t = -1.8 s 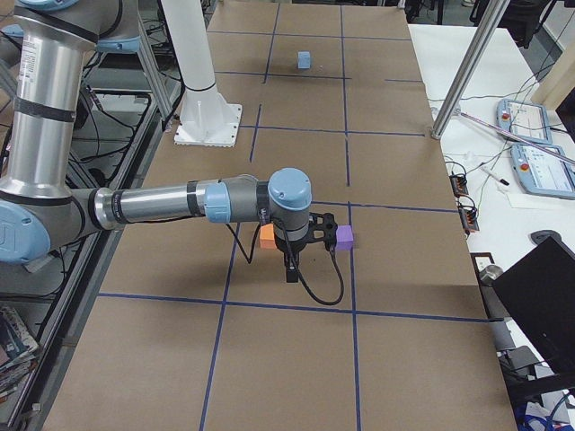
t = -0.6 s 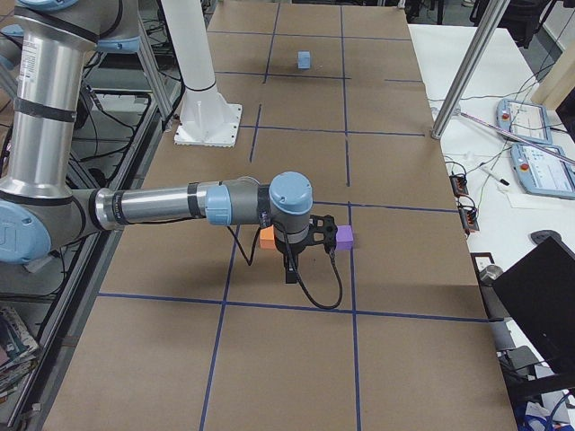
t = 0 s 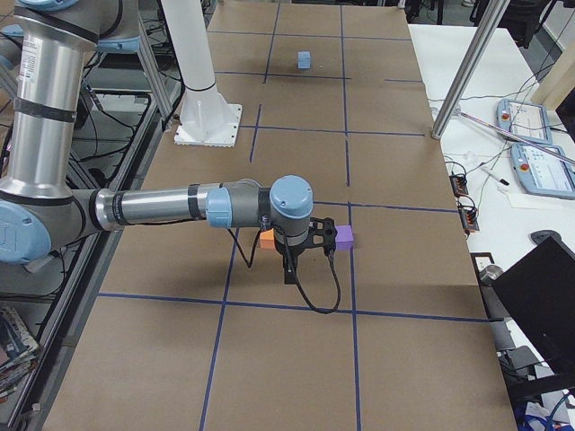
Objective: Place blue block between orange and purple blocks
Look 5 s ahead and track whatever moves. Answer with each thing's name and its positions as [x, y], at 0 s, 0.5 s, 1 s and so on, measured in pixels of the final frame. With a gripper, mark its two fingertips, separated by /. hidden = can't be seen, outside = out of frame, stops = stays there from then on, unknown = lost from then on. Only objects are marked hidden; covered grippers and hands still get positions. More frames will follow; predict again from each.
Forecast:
light blue block: [304, 60] [304, 60] [304, 60] [304, 60] [304, 60] [306, 62] [309, 64] [310, 79] [309, 108] [308, 122] hidden
robot's left gripper: outside outside outside [322, 19]/[319, 26] [308, 43]/[309, 51] [299, 56]/[300, 65] [301, 61]/[301, 69] [313, 75]/[313, 79] [306, 108]/[304, 114] [304, 124]/[302, 131] [307, 118]/[302, 130]
robot's right gripper: [290, 248]/[290, 279] [290, 248]/[289, 279] [290, 248]/[290, 278] [290, 246]/[290, 277] [289, 247]/[290, 277] [289, 247]/[290, 277] [290, 247]/[290, 277] [290, 246]/[291, 276] [290, 247]/[291, 277] [291, 245]/[292, 275] [306, 213]/[305, 240]

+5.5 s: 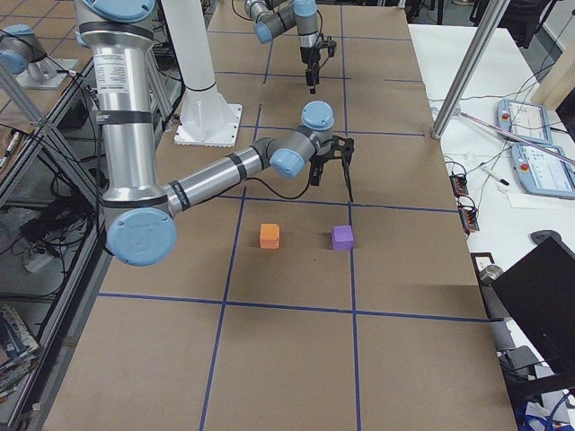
light blue block: hidden hidden hidden [309, 126] [310, 128] [311, 136] [308, 176] [304, 215] [304, 223] [305, 229] [306, 234]
robot's left gripper: [316, 86]/[312, 95] [316, 50]/[314, 56] [314, 39]/[312, 45] stops
robot's right gripper: [321, 160]/[317, 182] [316, 118]/[310, 136] [318, 116]/[310, 131] [314, 116]/[307, 130] [314, 118]/[307, 131] [317, 130]/[313, 138] [316, 162]/[314, 172] [308, 209]/[308, 221] [305, 225]/[305, 237] [311, 230]/[310, 242] [309, 231]/[309, 242]

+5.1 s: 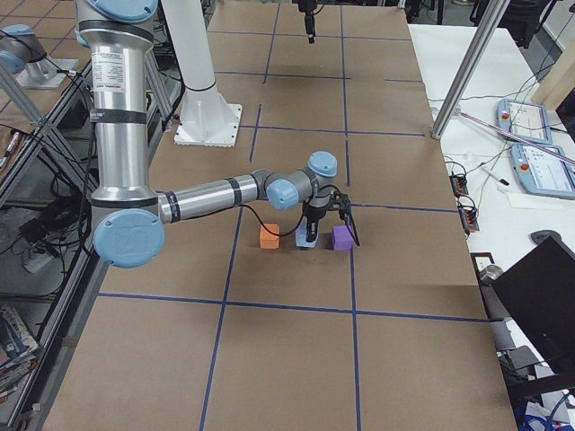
robot's left gripper: [313, 40]/[312, 46] [313, 40]/[312, 46] [313, 40]/[312, 46] [313, 40]/[312, 46] [313, 41]/[312, 47] [313, 38]/[310, 46] [315, 29]/[309, 38] [317, 14]/[310, 23] [317, 5]/[311, 12] outside/[315, 4] outside/[314, 2]
robot's right gripper: [309, 230]/[309, 242] [309, 228]/[309, 241] [309, 213]/[310, 233] [304, 191]/[304, 214] [301, 194]/[298, 221] [299, 208]/[296, 236] [294, 213]/[293, 242] [290, 222]/[290, 251] stops

